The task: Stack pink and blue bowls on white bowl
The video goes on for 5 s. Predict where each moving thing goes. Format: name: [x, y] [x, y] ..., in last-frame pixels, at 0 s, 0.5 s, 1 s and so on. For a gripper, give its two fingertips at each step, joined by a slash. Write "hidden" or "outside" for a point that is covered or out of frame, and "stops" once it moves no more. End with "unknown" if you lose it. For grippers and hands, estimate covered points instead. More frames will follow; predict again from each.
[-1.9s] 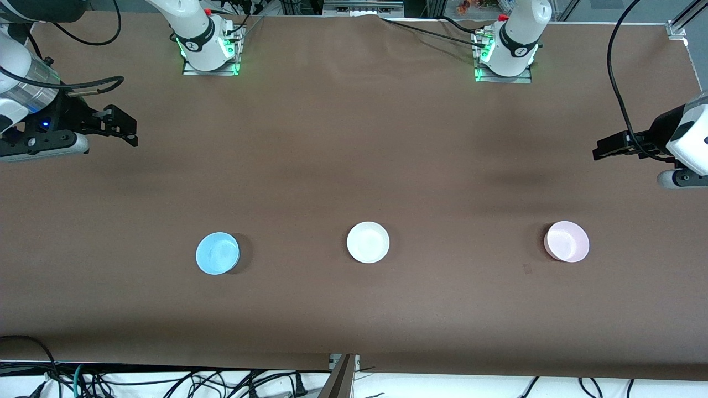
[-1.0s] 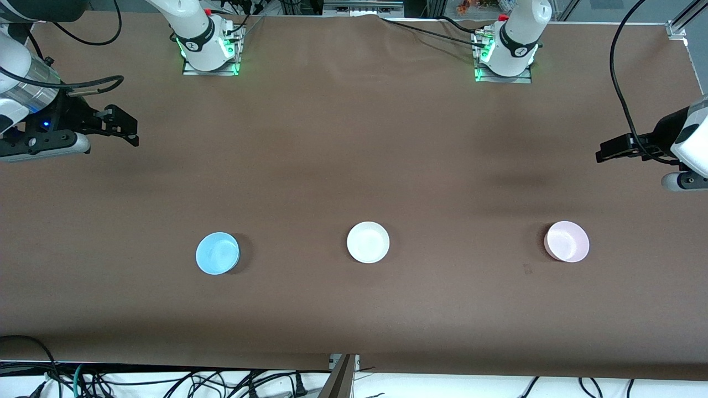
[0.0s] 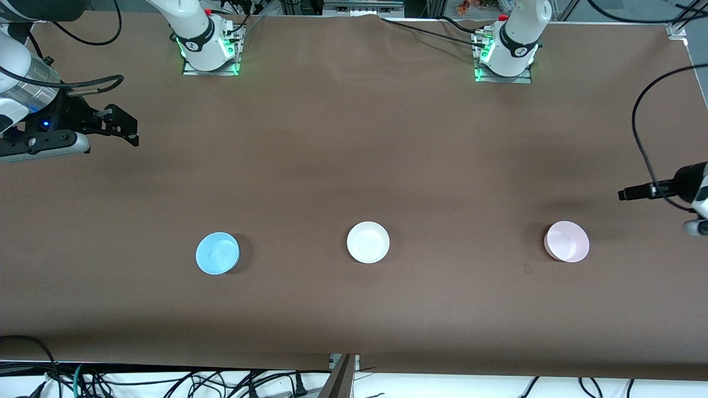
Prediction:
pink bowl: [566, 241] [566, 241] [566, 241] [566, 241] [565, 242] [564, 242] [501, 242] [426, 236] [372, 228] [369, 233] [368, 236]
robot's left gripper: [621, 195]/[656, 191] [595, 225]/[622, 222] [580, 242]/[605, 240] [577, 242]/[597, 242] [578, 242]/[588, 243] [582, 243]/[583, 244] [545, 250]/[546, 250] [434, 235]/[435, 235] [381, 226]/[382, 226] [384, 231]/[385, 231] [387, 235]/[387, 235]
robot's right gripper: [90, 149]/[135, 143] [90, 149]/[135, 143] [90, 149]/[135, 143] [91, 149]/[135, 143] [91, 149]/[135, 143] [91, 149]/[135, 143] [91, 149]/[135, 143] [91, 149]/[135, 143] [100, 166]/[143, 160] [136, 205]/[173, 199] [153, 220]/[187, 215]

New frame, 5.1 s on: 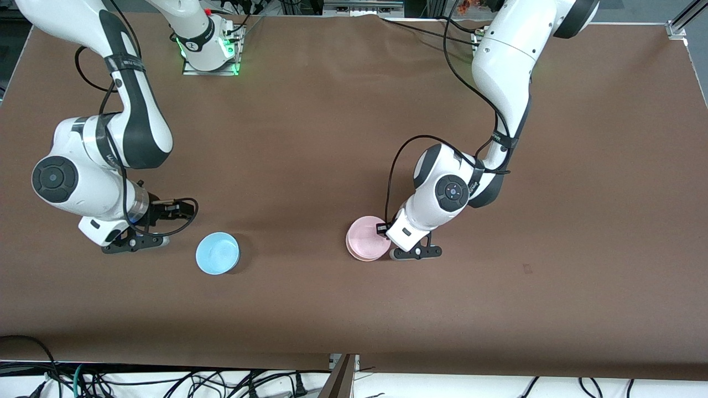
blue bowl: [218, 253] [218, 253] [223, 253] [232, 253] [266, 246] [334, 229] [367, 226] [371, 231] [372, 236] stops
robot's left gripper: [387, 236]/[388, 236] [387, 237]/[390, 237] [388, 239]/[409, 235] [502, 241]/[534, 229] [621, 195]/[661, 186] [610, 166]/[653, 163] [606, 168]/[648, 165] stops
robot's right gripper: [154, 222]/[188, 217] [172, 256]/[204, 251] [188, 257]/[210, 255] [203, 257]/[204, 256] [239, 251]/[239, 251] [315, 228]/[315, 228] [351, 222]/[352, 222] [349, 228]/[349, 228] [353, 234]/[354, 234] stops

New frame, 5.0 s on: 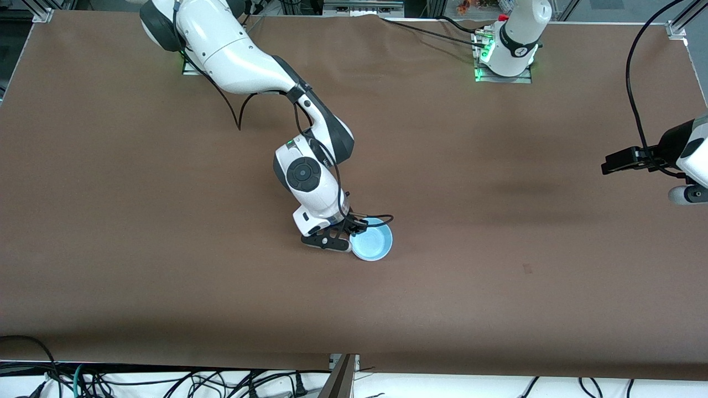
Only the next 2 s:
robot's right gripper: [350, 233]/[353, 233] [333, 232]/[358, 236] [246, 232]/[282, 237] [129, 167]/[169, 168] [115, 140]/[158, 139]

